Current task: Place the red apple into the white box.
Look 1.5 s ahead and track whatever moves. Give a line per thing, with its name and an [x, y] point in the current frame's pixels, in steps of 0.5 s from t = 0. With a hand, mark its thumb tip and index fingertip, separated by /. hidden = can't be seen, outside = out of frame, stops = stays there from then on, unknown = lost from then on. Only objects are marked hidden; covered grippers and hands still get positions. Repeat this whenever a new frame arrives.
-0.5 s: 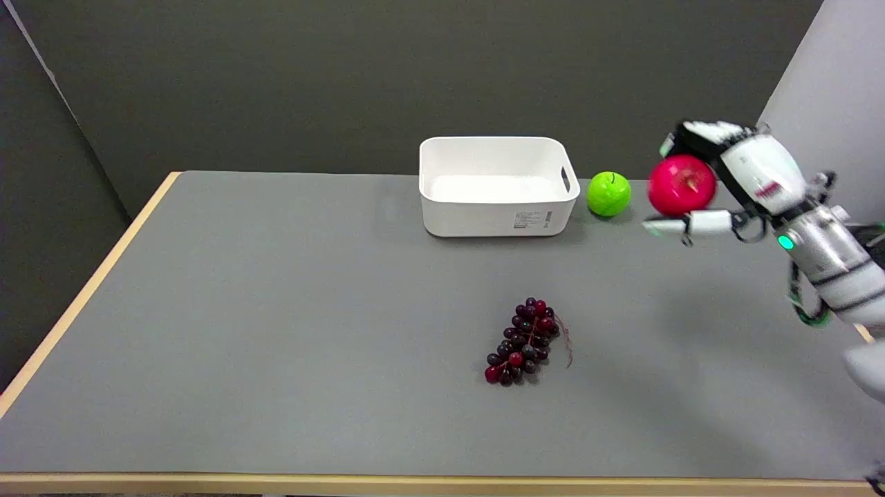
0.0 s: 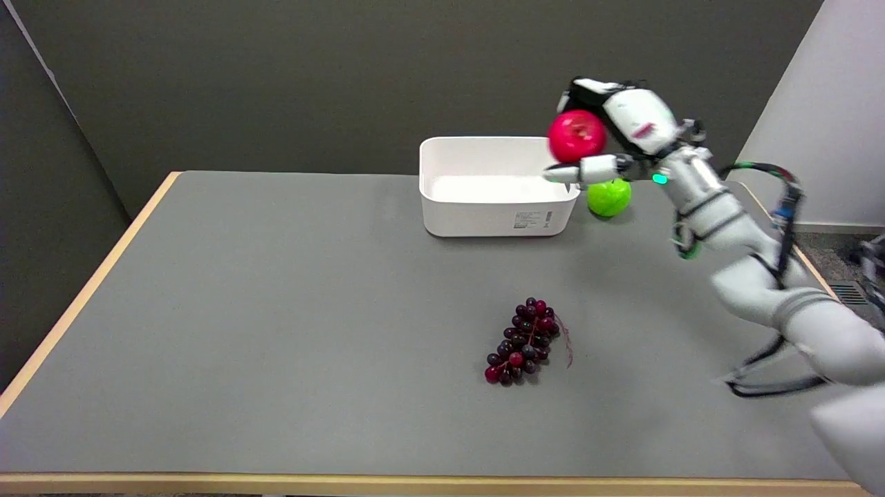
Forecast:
red apple: [577, 138] [514, 141] [505, 154] [510, 182]
white five-fingered robot hand: [545, 174]/[560, 109] [487, 173]/[505, 109] [478, 146]/[485, 93] [472, 131]/[488, 84]

